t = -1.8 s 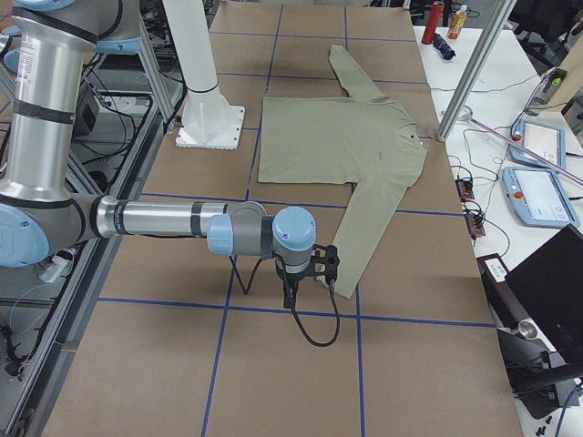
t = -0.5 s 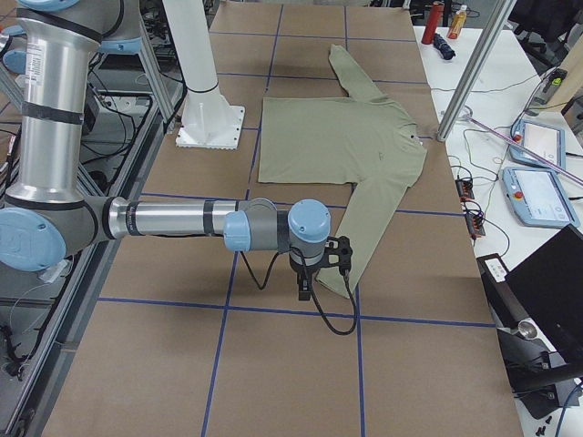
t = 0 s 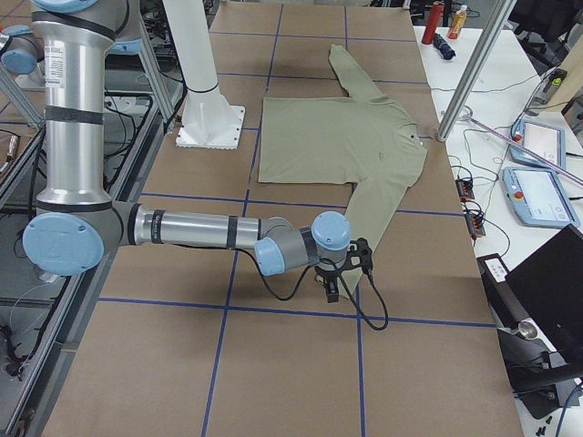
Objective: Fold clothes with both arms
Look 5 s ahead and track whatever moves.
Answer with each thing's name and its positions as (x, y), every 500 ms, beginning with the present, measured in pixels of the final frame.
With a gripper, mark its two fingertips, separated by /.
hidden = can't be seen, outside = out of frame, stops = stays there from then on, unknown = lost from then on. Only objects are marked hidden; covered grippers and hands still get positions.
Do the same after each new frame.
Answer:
olive green long-sleeve shirt: (347, 152) (347, 152) (347, 152) (347, 152) (347, 152) (347, 152) (347, 150) (346, 148) (346, 145) (344, 142) (342, 139)
robot's right gripper: (325, 266)/(330, 295) (344, 268)/(352, 294) (342, 266)/(348, 291) (332, 272)/(337, 298) (332, 273)/(337, 298) (332, 281)/(335, 294) (336, 283)/(336, 284) (347, 252)/(347, 252) (371, 169)/(371, 170) (377, 110)/(377, 111) (367, 89)/(367, 90)

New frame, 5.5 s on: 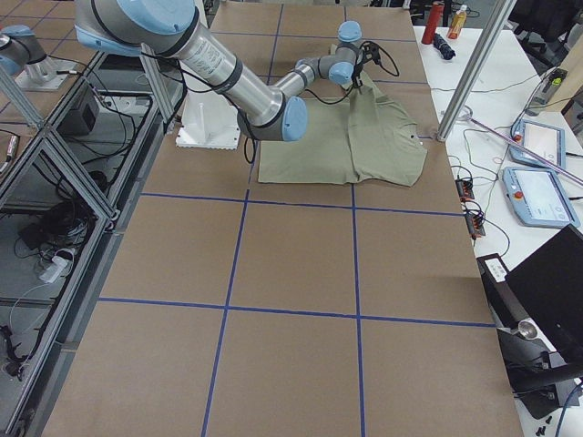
robot's left gripper: outside/(337, 4) outside/(339, 4) outside/(342, 4) (345, 18)/(343, 25) (337, 29)/(341, 35) (333, 41)/(338, 47) (332, 43)/(337, 49) (333, 45)/(336, 50) (335, 48)/(336, 49) (335, 49)/(335, 49) (341, 52)/(341, 52)
robot's right gripper: (356, 86)/(356, 87) (346, 79)/(348, 84) (345, 73)/(350, 88) (357, 90)/(360, 106) (363, 126)/(369, 143) (363, 143)/(370, 161) (362, 144)/(370, 162) (361, 143)/(368, 161) (360, 144)/(367, 163) (360, 145)/(367, 163) (357, 149)/(364, 168)

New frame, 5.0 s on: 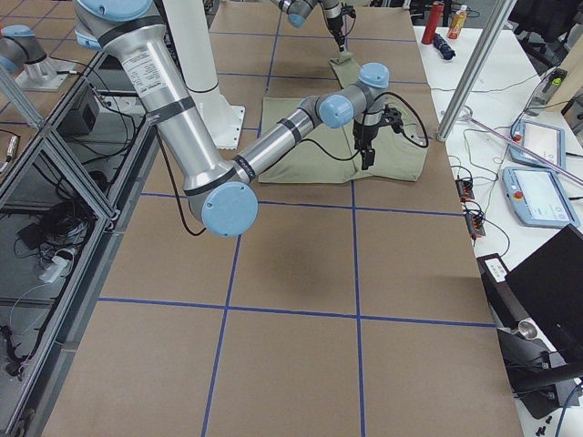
robot's left gripper: (342, 52)/(342, 52) (356, 61)/(356, 61) (367, 83)/(367, 84) (355, 117)/(355, 117) (351, 135)/(352, 135) (332, 154)/(336, 155) (332, 136)/(345, 137) (320, 97)/(328, 101) (307, 66)/(311, 73) (303, 57)/(305, 64) (302, 57)/(305, 63)
robot's right gripper: (357, 150)/(364, 169) (348, 171)/(355, 191) (332, 202)/(339, 224) (329, 211)/(335, 234) (328, 211)/(334, 234) (328, 209)/(335, 232) (330, 204)/(336, 227) (319, 187)/(322, 209) (287, 171)/(285, 191) (265, 166)/(262, 184) (263, 171)/(260, 186)

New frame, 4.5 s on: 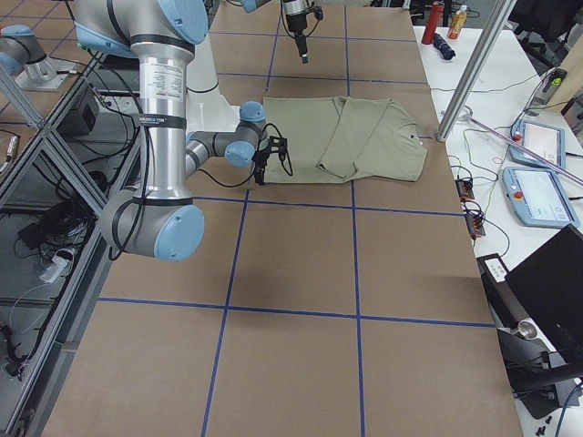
robot's left gripper: (303, 57)/(305, 64) (302, 57)/(305, 63) (302, 57)/(305, 63) (302, 58)/(305, 64) (287, 73)/(291, 81) (266, 86)/(269, 96) (266, 91)/(270, 102) (268, 95)/(270, 102) (268, 96)/(270, 102) stops
robot's right gripper: (265, 166)/(262, 184) (263, 171)/(260, 186) (262, 174)/(260, 185) (261, 179)/(261, 180) (262, 172)/(262, 173) (264, 164)/(264, 165) (265, 162)/(265, 163) stops

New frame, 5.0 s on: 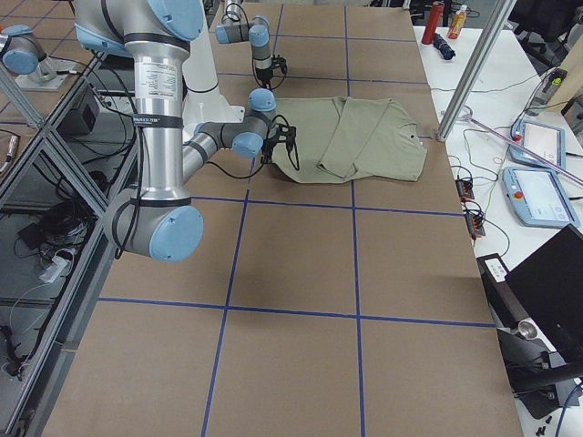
olive green long-sleeve shirt: (343, 139) (342, 138) (333, 136) (321, 134) (323, 135) (330, 137) (337, 138) (339, 138) (341, 138) stops
robot's left gripper: (269, 100)/(269, 101) (268, 94)/(268, 94) (260, 76)/(260, 76) (243, 68)/(243, 68) (257, 65)/(257, 65) (294, 59)/(294, 59) (319, 64)/(319, 65) (337, 77)/(337, 77) (343, 84)/(343, 84) (346, 84)/(346, 84) (353, 82)/(353, 82)
robot's right gripper: (269, 162)/(269, 163) (270, 161)/(270, 161) (256, 154)/(256, 155) (233, 144)/(233, 145) (256, 145)/(256, 146) (301, 143)/(301, 144) (340, 143)/(340, 144) (362, 153)/(362, 154) (369, 158)/(369, 159) (376, 159)/(376, 160) (381, 160)/(381, 161)

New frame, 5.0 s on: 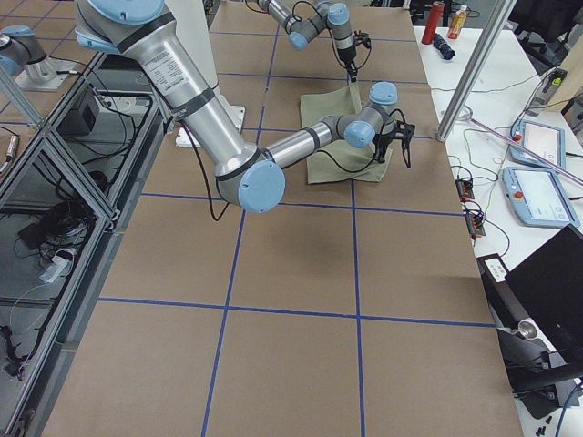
robot's left gripper: (353, 81)/(354, 82) (359, 82)/(359, 82) (359, 84)/(359, 84) (359, 85)/(359, 85) stops
robot's right gripper: (381, 161)/(381, 161) (382, 163)/(382, 164) (384, 163)/(384, 164) (386, 162)/(385, 162) (387, 161)/(387, 162) (386, 163)/(384, 167) (383, 157)/(377, 175) (353, 161)/(348, 180) (332, 166)/(326, 185) (326, 168)/(320, 187) (322, 166)/(316, 185)

